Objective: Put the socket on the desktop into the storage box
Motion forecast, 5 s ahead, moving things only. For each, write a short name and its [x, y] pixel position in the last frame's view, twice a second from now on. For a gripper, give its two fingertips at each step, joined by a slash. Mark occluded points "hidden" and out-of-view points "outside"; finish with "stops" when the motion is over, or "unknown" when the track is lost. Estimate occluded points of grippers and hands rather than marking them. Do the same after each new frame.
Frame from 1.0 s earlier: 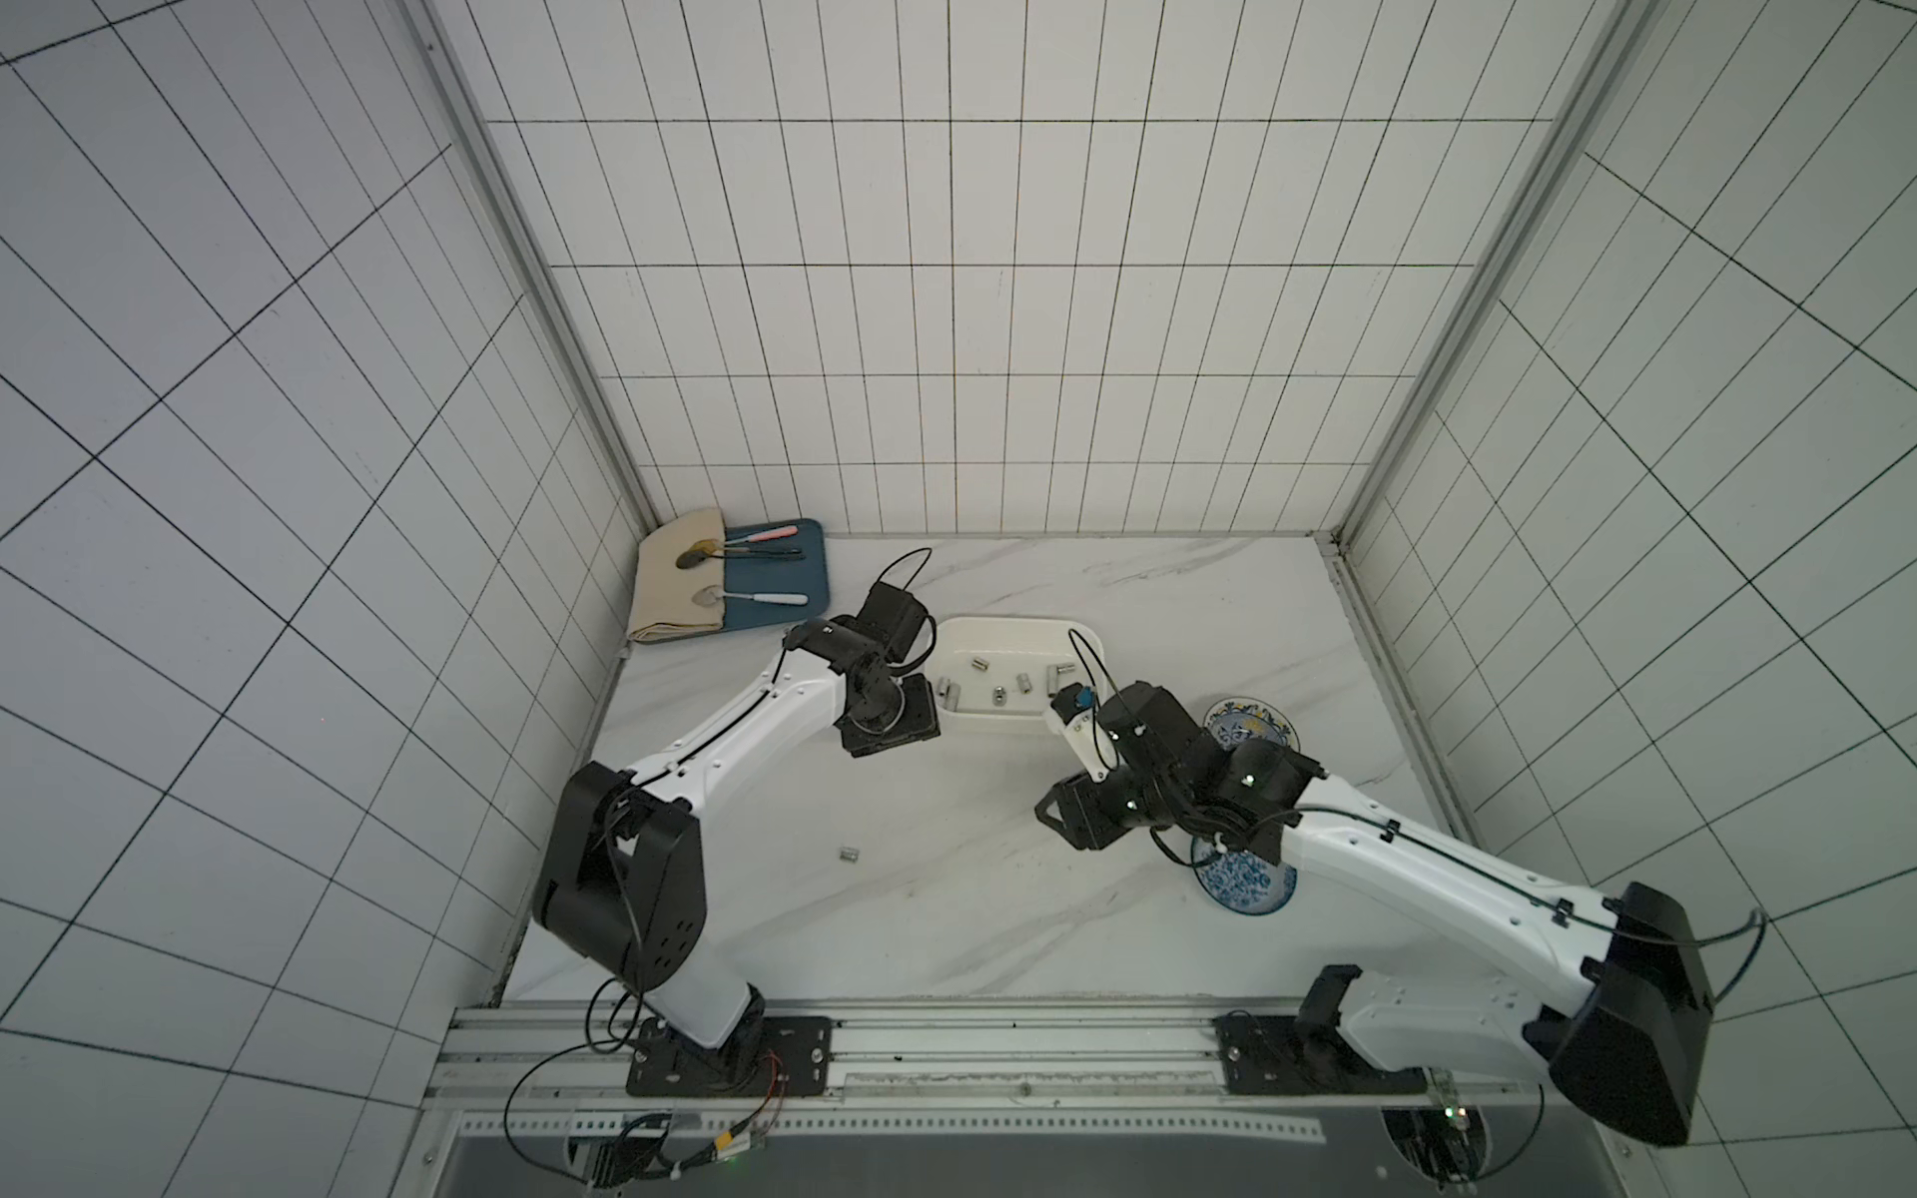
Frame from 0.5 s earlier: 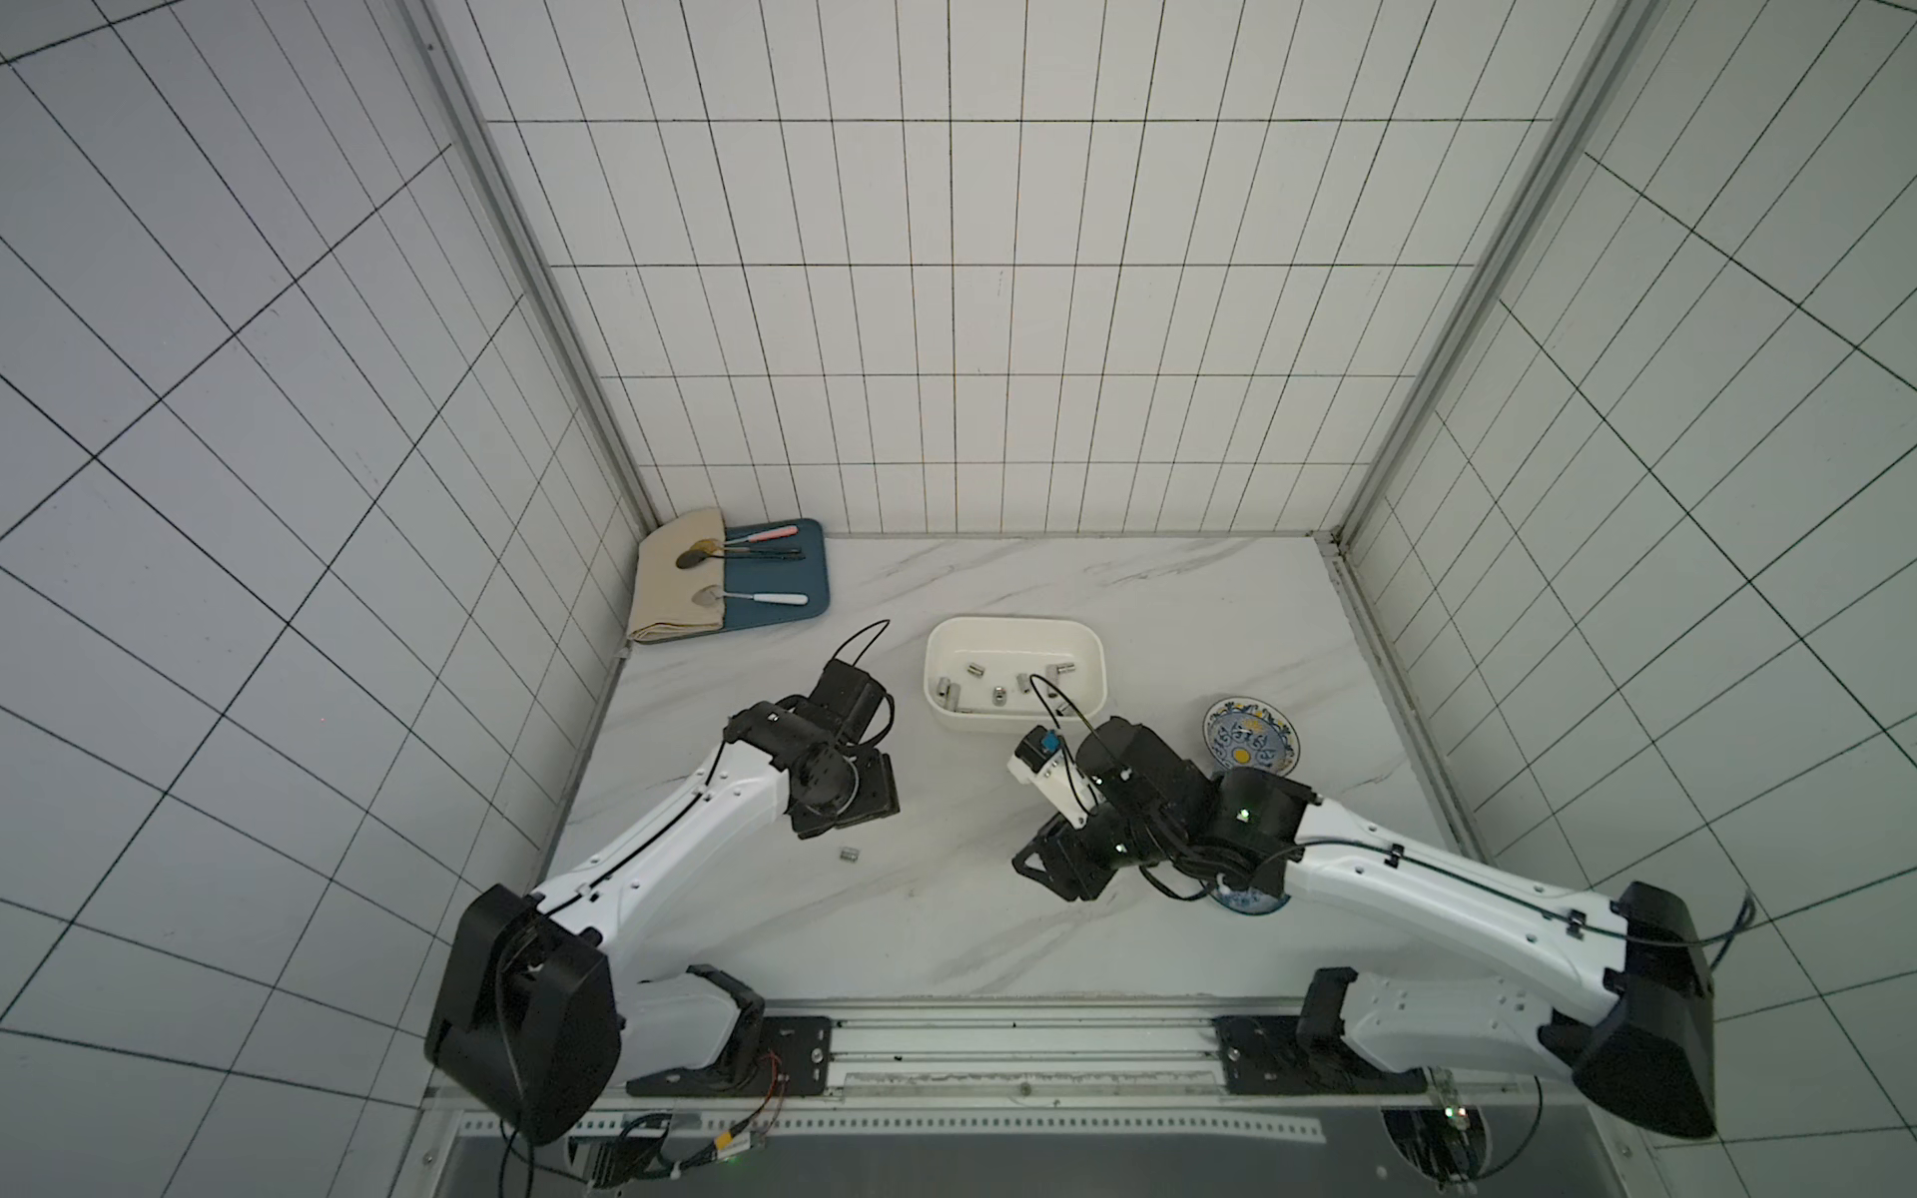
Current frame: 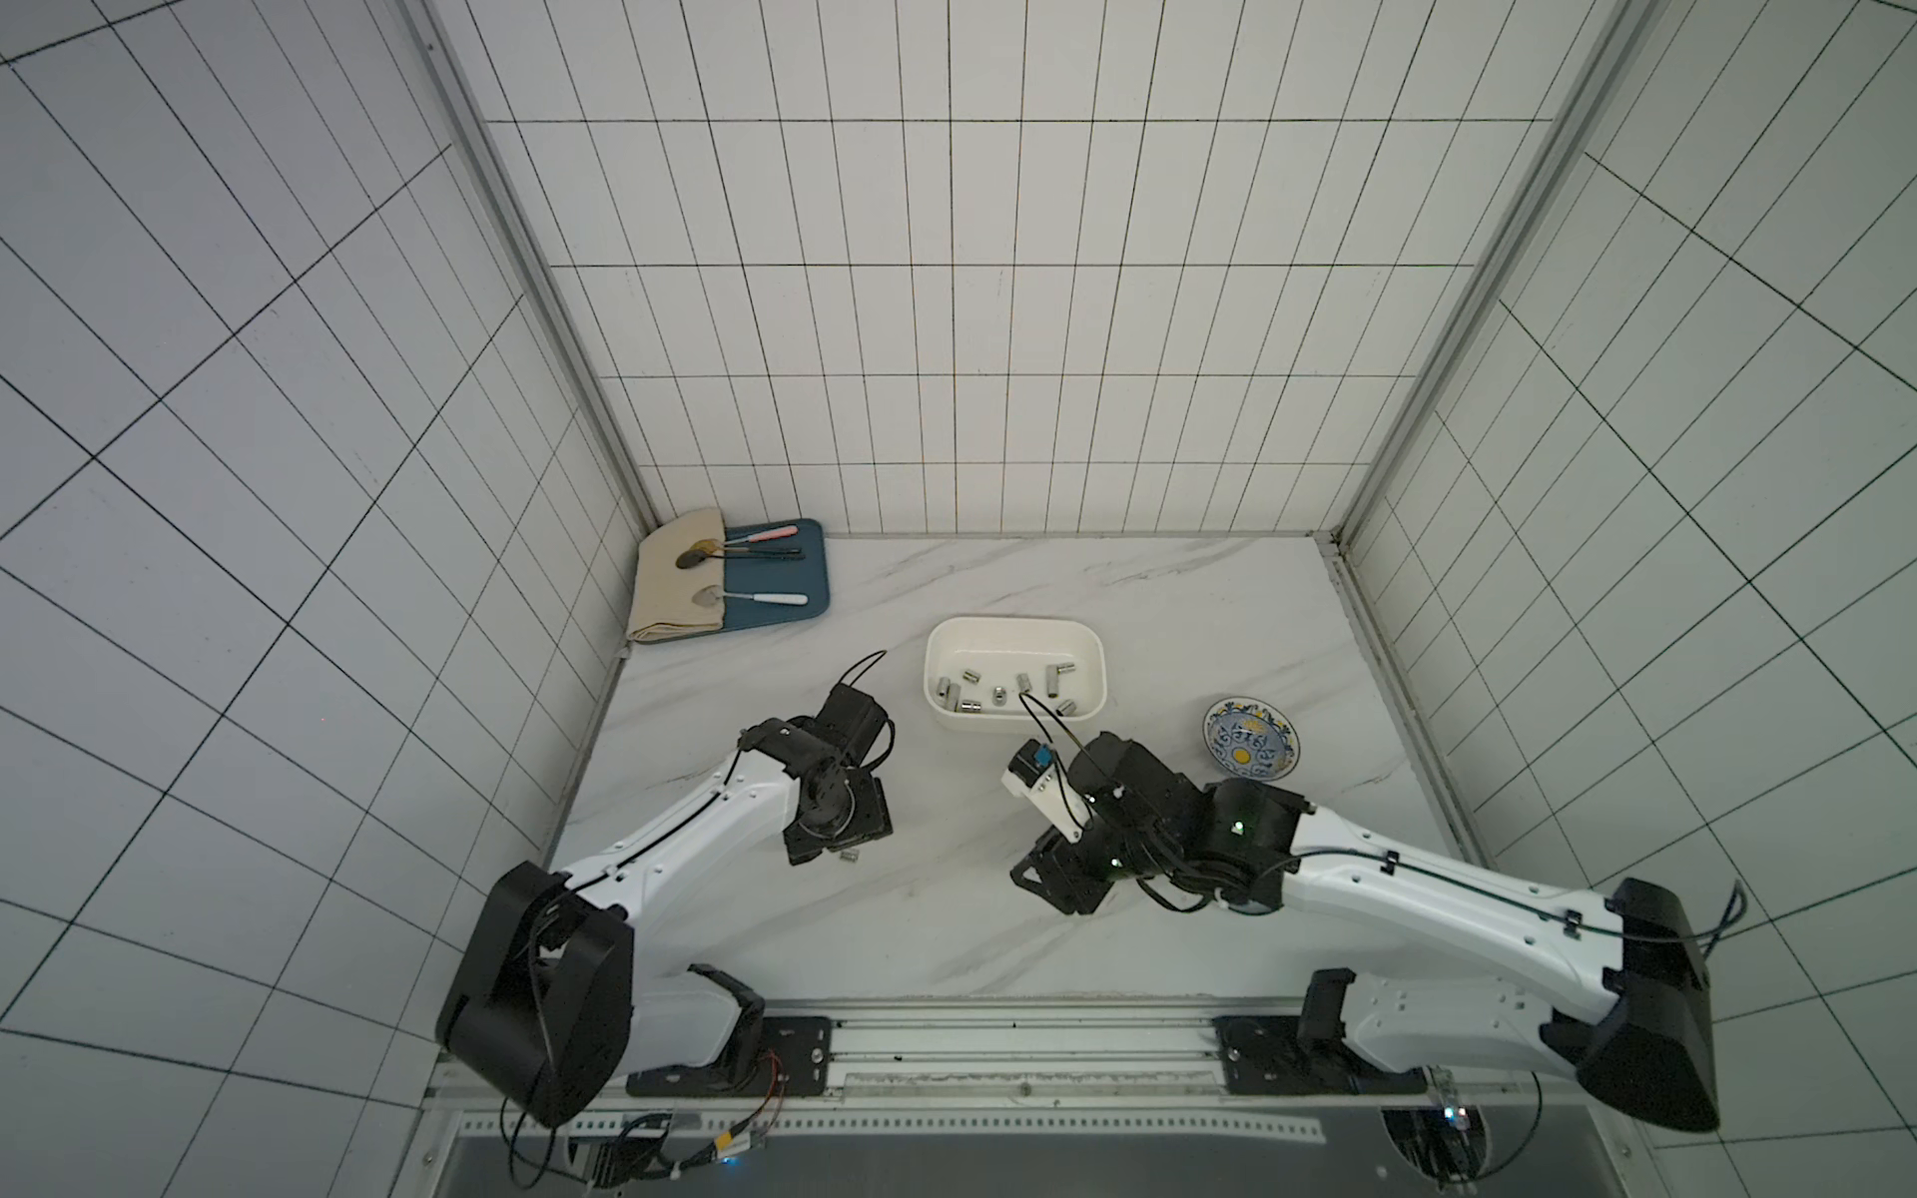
robot's left gripper: [822, 847]/[877, 829] [824, 853]/[876, 836] [831, 853]/[879, 838] [840, 853]/[878, 840] [842, 859]/[872, 850] [837, 859]/[867, 851] [841, 858]/[860, 853] [845, 855]/[860, 851] [872, 791]/[886, 787] [922, 723]/[936, 719] [970, 667]/[984, 664]
robot's right gripper: [1013, 880]/[1038, 850] [1012, 880]/[1038, 850] [1012, 879]/[1039, 850] [1013, 877]/[1039, 848] [1014, 876]/[1040, 847] [1013, 875]/[1040, 847] [1012, 875]/[1039, 847] [1012, 874]/[1039, 846] [1036, 824]/[1067, 802] [1062, 797]/[1095, 781] [1091, 768]/[1126, 758]

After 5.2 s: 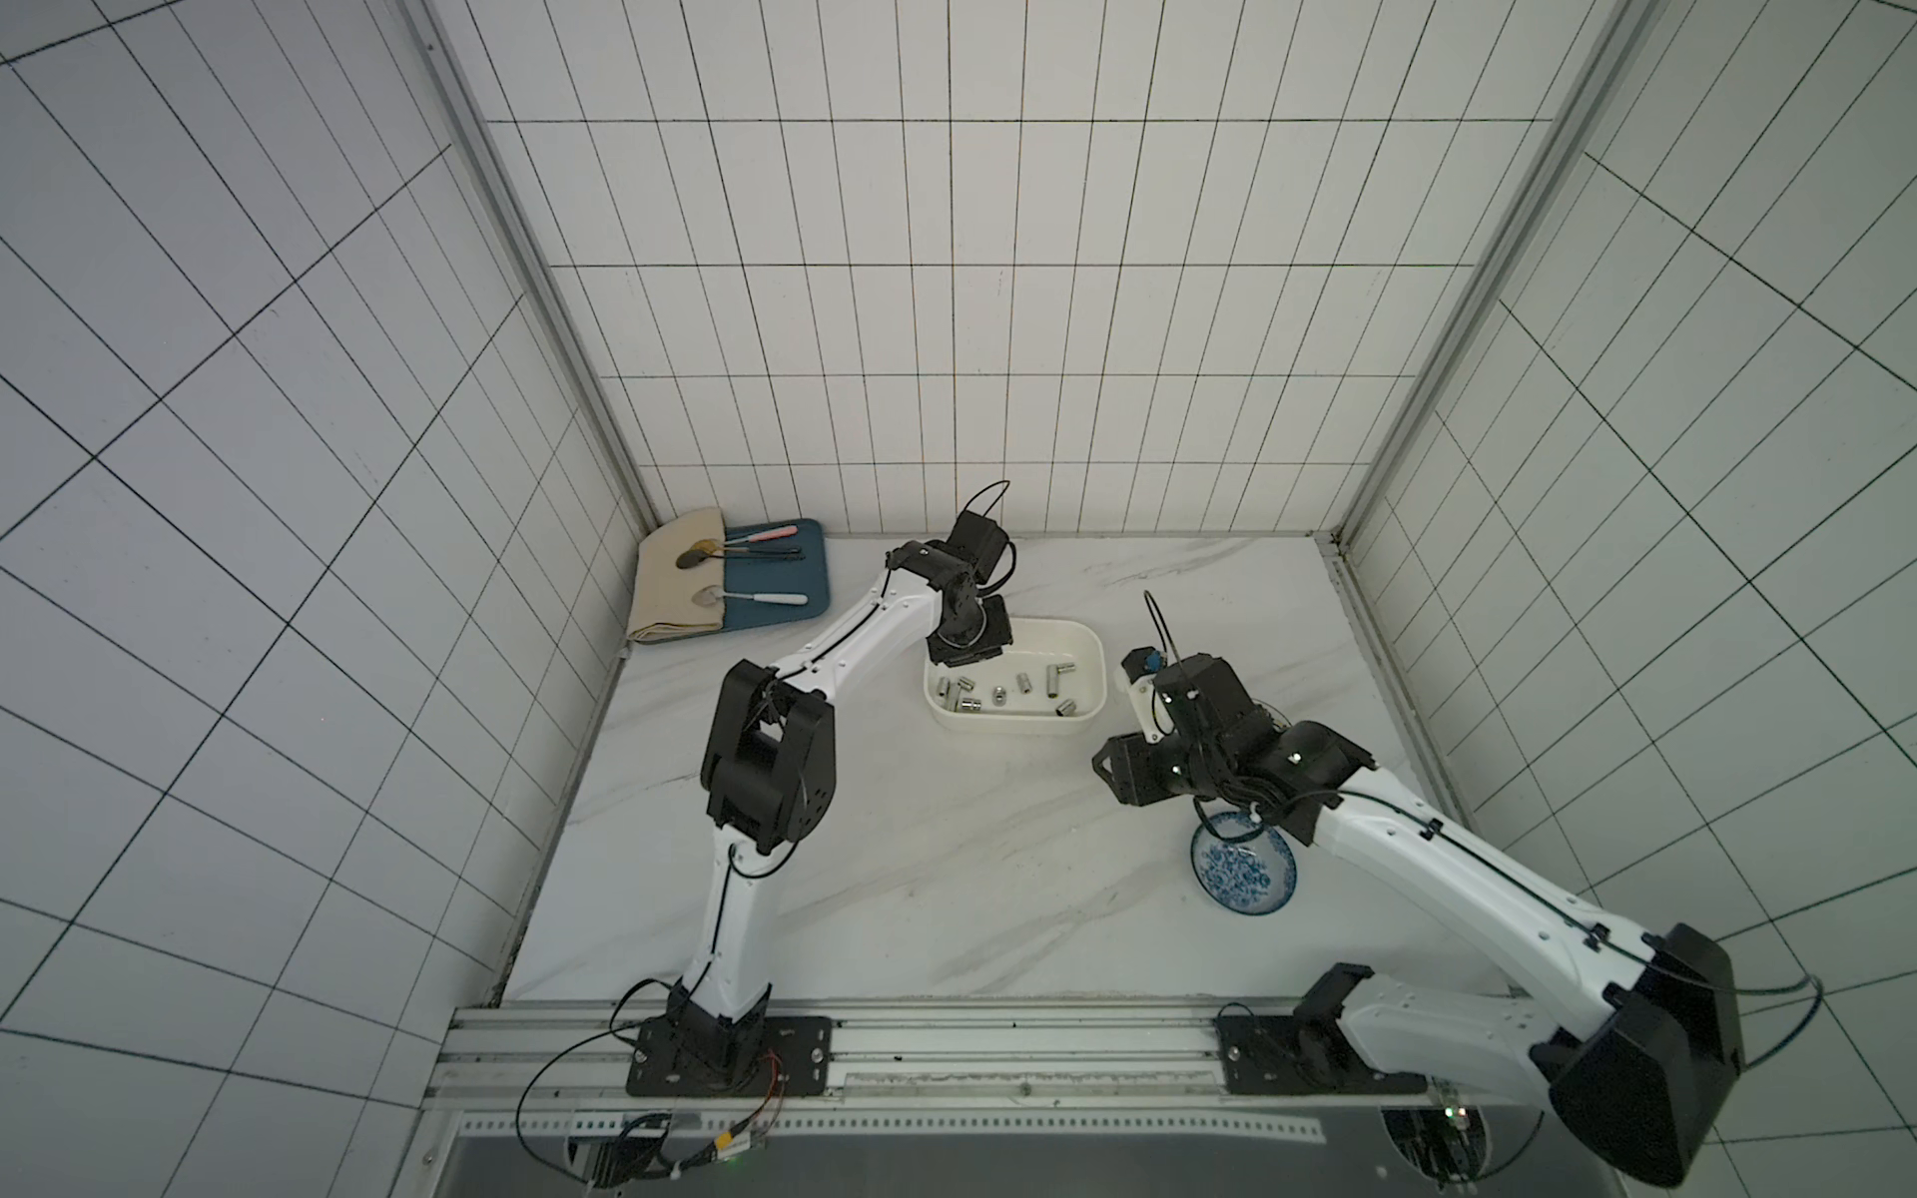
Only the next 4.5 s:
robot's left gripper: [982, 656]/[995, 653] [998, 655]/[1011, 651] [995, 667]/[1009, 664] [990, 665]/[1017, 658] [962, 635]/[1005, 626] [868, 645]/[940, 629] [661, 665]/[733, 627] [680, 701]/[748, 670] [714, 692]/[783, 673] [713, 689]/[782, 671]
robot's right gripper: [1095, 764]/[1130, 755] [1100, 760]/[1136, 753] [1100, 759]/[1135, 753] [1102, 757]/[1137, 752] [1110, 736]/[1155, 731] [1149, 665]/[1227, 668] [1315, 624]/[1408, 654] [1322, 682]/[1404, 715] [1280, 692]/[1356, 715] [1276, 690]/[1351, 712]

